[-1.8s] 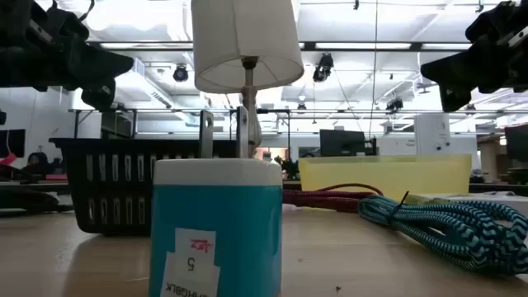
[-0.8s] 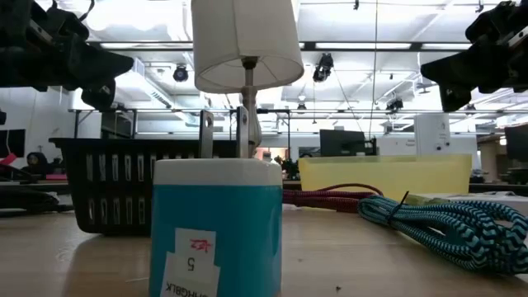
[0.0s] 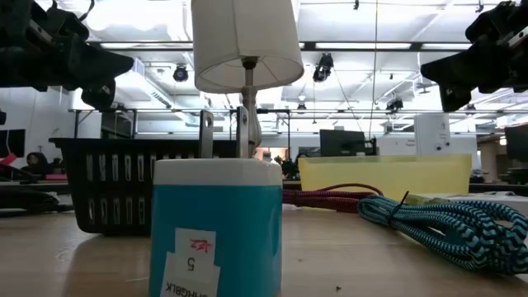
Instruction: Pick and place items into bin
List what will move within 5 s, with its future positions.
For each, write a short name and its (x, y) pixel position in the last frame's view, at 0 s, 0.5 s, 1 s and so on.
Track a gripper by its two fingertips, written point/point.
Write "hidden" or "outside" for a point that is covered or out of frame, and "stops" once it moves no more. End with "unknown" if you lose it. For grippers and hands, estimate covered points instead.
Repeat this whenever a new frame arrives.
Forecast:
robot's left gripper: (131, 70)/(131, 70) (131, 70)/(131, 70) (131, 70)/(131, 70) (131, 70)/(131, 70) (131, 70)/(131, 70) (130, 35)/(130, 35) outside outside outside outside outside
robot's right gripper: (420, 72)/(420, 72) (420, 72)/(420, 72) (420, 72)/(420, 72) (420, 72)/(420, 72) (419, 72)/(419, 72) (421, 16)/(421, 16) (418, 11)/(415, 20) outside/(402, 17) (378, 6)/(383, 26) (403, 50)/(422, 68) (474, 136)/(507, 147)

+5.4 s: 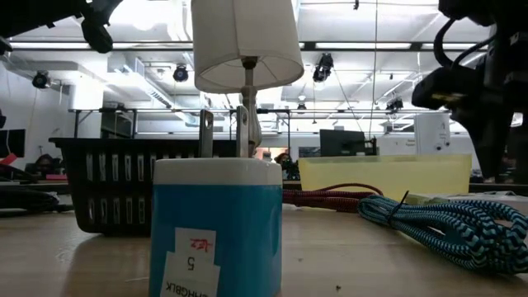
flat white box: (488, 202) (488, 202) (488, 202) (488, 202) (425, 139) (369, 86) (308, 42) (247, 20) (195, 47) (164, 88) (166, 96)
robot's right gripper: (496, 182)/(524, 187) (495, 197)/(522, 202) (497, 211)/(521, 215) (511, 212)/(512, 212) (459, 151)/(460, 151) (389, 109)/(389, 109) (310, 50)/(310, 50) (246, 23)/(246, 23) (232, 75)/(232, 75) (221, 124)/(221, 124) (224, 129)/(225, 129)

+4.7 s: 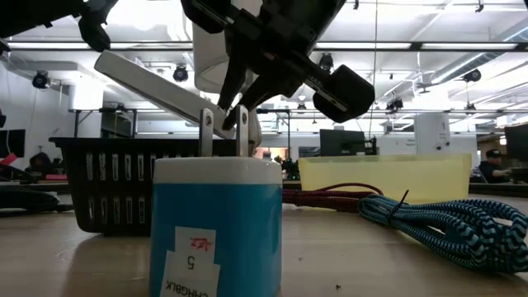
flat white box: (165, 95) (167, 97) (162, 181) (161, 202) stops
robot's left gripper: outside outside outside outside outside (151, 13)/outside (187, 8)/outside outside outside outside outside
robot's right gripper: (221, 125)/(222, 125) (225, 129)/(225, 129) (220, 125)/(231, 133) (218, 78)/(234, 91) outside outside (369, 55)/(369, 58) (368, 49)/(369, 51) (363, 55)/(364, 56) (357, 53)/(358, 53) (357, 54)/(359, 54)

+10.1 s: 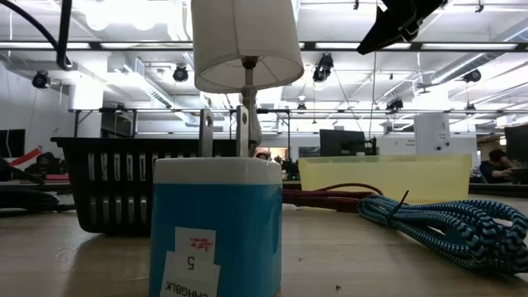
robot's right gripper: (357, 54)/(359, 54) (357, 54)/(359, 54) (357, 54)/(359, 54) (357, 54)/(359, 54) (358, 54)/(359, 54) (358, 54)/(359, 54) (358, 54)/(359, 54) (357, 53)/(359, 54) (358, 54)/(359, 55) (358, 57)/(360, 58) (362, 68)/(364, 69)

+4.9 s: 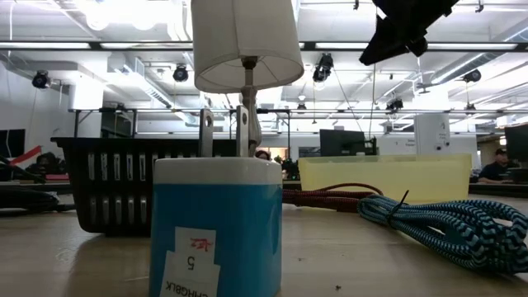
white box with printed label: hidden hidden hidden hidden (61, 66) (129, 81) (172, 97) (165, 110) (147, 142) (142, 186) (142, 186)
black slotted basket: (158, 186) (158, 186) (158, 186) (158, 186) (158, 186) (158, 186) (158, 186) (158, 186) (150, 186) (139, 186) (139, 186)
robot's left gripper: outside outside outside outside (55, 13)/(55, 13) (231, 33)/(231, 33) (233, 63)/(233, 63) (225, 82)/(225, 82) (196, 105)/(204, 101) (240, 83)/(262, 64) (249, 50)/(261, 33)
robot's right gripper: (361, 64)/(362, 65) (363, 72)/(365, 74) (363, 72)/(365, 73) (363, 72)/(365, 73) (362, 69)/(363, 70) (356, 52)/(358, 53) (355, 46)/(356, 47) stops

